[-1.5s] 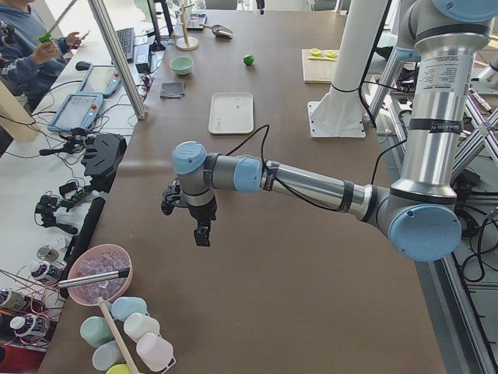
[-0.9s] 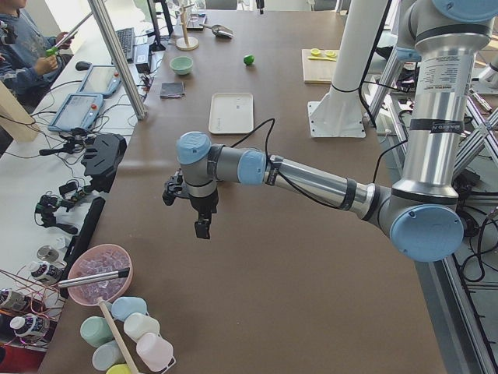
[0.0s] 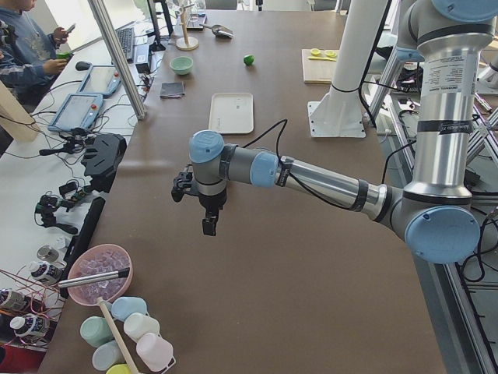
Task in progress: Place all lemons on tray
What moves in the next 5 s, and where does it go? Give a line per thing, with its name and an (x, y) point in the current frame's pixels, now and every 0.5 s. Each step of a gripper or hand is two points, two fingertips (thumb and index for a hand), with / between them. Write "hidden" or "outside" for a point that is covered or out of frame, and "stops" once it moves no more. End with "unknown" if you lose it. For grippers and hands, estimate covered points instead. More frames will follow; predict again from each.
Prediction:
metal rod with green handle: (74, 51) (70, 55) (66, 58) stops
hand on the left: (65, 60)/(67, 63) (66, 47)/(67, 52) (68, 34)/(68, 41) (68, 31)/(68, 38) (66, 34)/(68, 40) (65, 37)/(69, 43) stops
robot's left gripper: (213, 234)/(220, 211) (211, 226)/(219, 203) (211, 225)/(220, 201) (214, 224)/(223, 201) (215, 223)/(223, 200) (215, 212)/(219, 188) (221, 190)/(220, 168) (227, 173)/(223, 154) (225, 171)/(220, 154) (223, 176)/(219, 159) (223, 180)/(219, 164)
robot's right gripper: (259, 11)/(257, 6) (260, 11)/(257, 6) (257, 10)/(254, 4) (256, 10)/(254, 3) (256, 9)/(253, 3) (254, 10)/(252, 4) (250, 16)/(248, 11) (249, 29)/(248, 25) (252, 39)/(250, 35) (253, 46)/(250, 42) (255, 51)/(251, 46)

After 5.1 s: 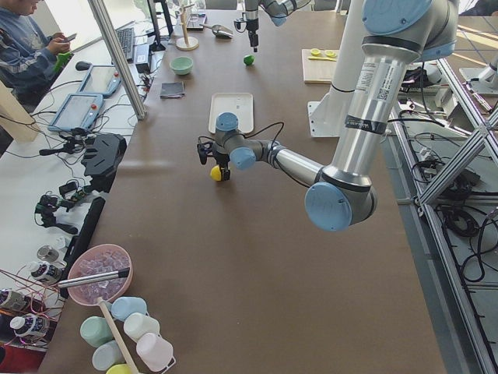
yellow lemon: (220, 173) (219, 160) (218, 147) (230, 132) (238, 121) stops
robot's left gripper: (223, 181)/(219, 165) (222, 176)/(218, 164) (220, 152)/(216, 140) (232, 134)/(228, 123) (241, 126)/(237, 116) (241, 127)/(237, 117) (239, 123)/(235, 109) (235, 118)/(232, 103) (235, 122)/(231, 106) (231, 127)/(227, 110) (224, 145)/(225, 129)
robot's right gripper: (255, 52)/(252, 47) (255, 55)/(252, 50) (251, 58)/(247, 53) (249, 60)/(246, 56) (247, 61)/(245, 58) (236, 68)/(235, 65) (237, 86)/(237, 83) (236, 98)/(237, 94) (235, 100)/(236, 96) (232, 92)/(235, 86) (233, 55)/(235, 50)

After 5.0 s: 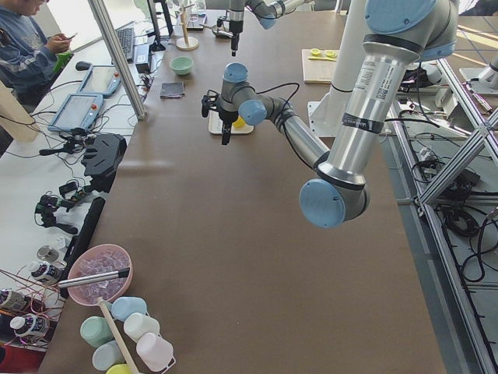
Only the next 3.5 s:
robot's left gripper: (224, 144)/(225, 128) (213, 184)/(221, 165) (215, 214)/(225, 193) (215, 224)/(223, 202) (214, 232)/(221, 209) (215, 232)/(222, 208) (218, 233)/(224, 209) (221, 238)/(227, 213)
robot's right gripper: (233, 57)/(235, 51) (241, 30)/(241, 24) (251, 15)/(250, 9) (254, 11)/(253, 5) stops

